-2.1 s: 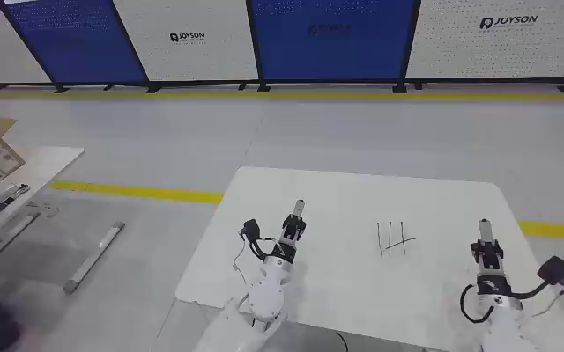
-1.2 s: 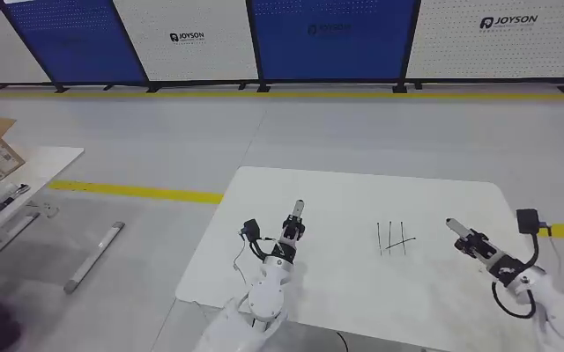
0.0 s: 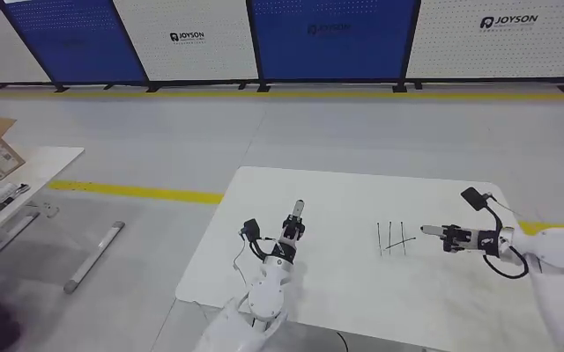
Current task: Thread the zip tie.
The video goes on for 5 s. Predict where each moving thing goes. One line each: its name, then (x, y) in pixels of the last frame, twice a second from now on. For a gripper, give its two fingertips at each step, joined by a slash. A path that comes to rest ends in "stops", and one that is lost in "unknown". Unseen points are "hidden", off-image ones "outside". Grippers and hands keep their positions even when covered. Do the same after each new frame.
robot's right gripper: (422, 229)/(443, 242) (415, 236)/(437, 243) (407, 247)/(431, 247) (406, 236)/(421, 245) (405, 234)/(425, 248) (399, 234)/(420, 250) (401, 230)/(423, 249) (403, 234)/(413, 245) (404, 234)/(414, 244) (408, 238)/(410, 240) (410, 239)/(410, 239)

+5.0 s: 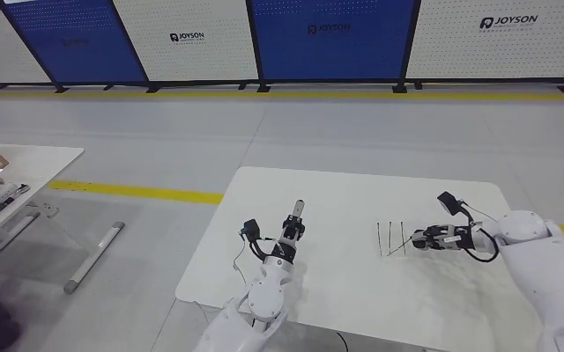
black zip tie: (401, 246) (401, 237) (402, 228) (397, 219) (372, 210) (352, 204) (350, 206) stops
robot's left gripper: (296, 222)/(301, 199) (296, 222)/(301, 199) (296, 222)/(301, 199) (296, 222)/(301, 199) (296, 222)/(302, 199) (322, 235)/(324, 207) (333, 237)/(331, 207) (338, 237)/(333, 205) (346, 236)/(335, 200) (348, 222)/(334, 190) (343, 202)/(342, 202)
robot's right gripper: (410, 239)/(410, 239) (417, 229)/(417, 229) (420, 230)/(420, 230) (406, 216)/(406, 216) (392, 218)/(392, 218) (360, 201)/(360, 201) (355, 204)/(355, 205) stops

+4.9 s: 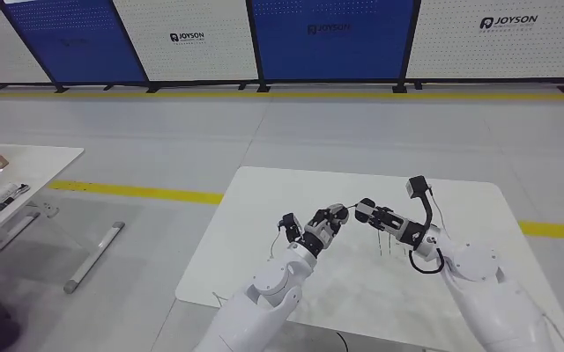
black zip tie: (347, 208) (347, 207) (347, 210) (341, 217) (337, 221) stops
robot's left gripper: (342, 203)/(342, 202) (341, 201)/(340, 201) (341, 203)/(341, 203) (339, 210)/(339, 210) (336, 209)/(336, 209) (335, 215)/(335, 215) (334, 212)/(334, 212) (335, 213)/(335, 213) (336, 214)/(336, 213) (335, 214)/(335, 213) (339, 217)/(339, 217)
robot's right gripper: (354, 205)/(354, 206) (354, 205)/(354, 206) (354, 204)/(355, 208) (373, 200)/(374, 216) (372, 200)/(373, 216) (371, 211)/(373, 223) (359, 225)/(365, 227) (352, 232)/(361, 228) (349, 233)/(359, 228) (351, 232)/(360, 229) (348, 228)/(351, 228)

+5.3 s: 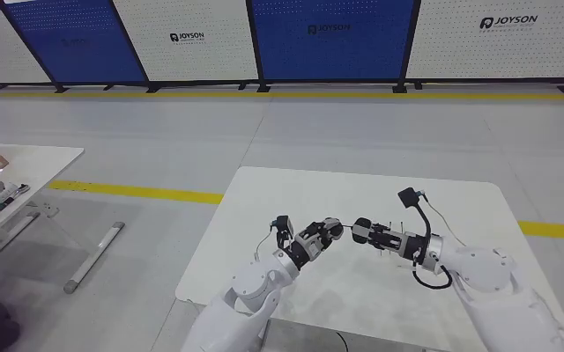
black zip tie: (338, 226) (338, 226) (337, 226) (337, 224) (335, 227) (335, 234) (334, 239) (333, 239) (329, 236) (327, 233) (327, 231)
robot's left gripper: (339, 218)/(339, 218) (340, 221)/(340, 218) (342, 226)/(340, 214) (340, 218)/(340, 217) (334, 218)/(334, 217) (336, 227)/(336, 227) (337, 232)/(337, 232) (339, 236)/(339, 236) (329, 228)/(329, 227) stops
robot's right gripper: (350, 228)/(350, 228) (349, 229)/(349, 229) (349, 229)/(349, 229) (349, 229)/(349, 229) (355, 228)/(362, 227) (361, 229)/(368, 228) (361, 229)/(368, 228) (361, 229)/(368, 228) (361, 229)/(368, 228) (361, 229)/(368, 228) (378, 239)/(396, 232)

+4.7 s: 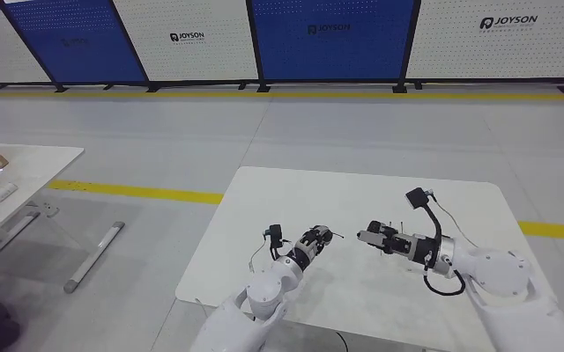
black zip tie: (327, 231) (327, 231) (327, 231) (325, 227) (321, 216) (316, 204) (315, 205) (315, 214) (316, 224) stops
robot's left gripper: (327, 225)/(327, 225) (327, 225)/(327, 225) (327, 225)/(327, 225) (327, 225)/(327, 225) (327, 225)/(327, 225) (323, 206)/(322, 206) (306, 185)/(306, 185) (311, 192)/(311, 192) (316, 216)/(316, 216) (321, 212)/(321, 212) (324, 210)/(324, 209)
robot's right gripper: (358, 236)/(366, 232) (381, 244)/(406, 236) (377, 245)/(413, 238) (380, 236)/(422, 231) (372, 237)/(417, 232) stops

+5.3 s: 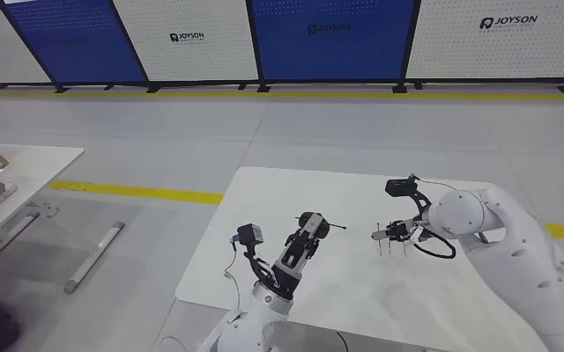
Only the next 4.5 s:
robot's right gripper: (372, 237)/(417, 232) (372, 237)/(417, 232) (372, 237)/(417, 232) (374, 241)/(418, 230) (381, 237)/(424, 223) (371, 228)/(415, 225) (369, 228)/(413, 227) (374, 235)/(409, 236) (379, 235)/(403, 238) (384, 238)/(400, 240)

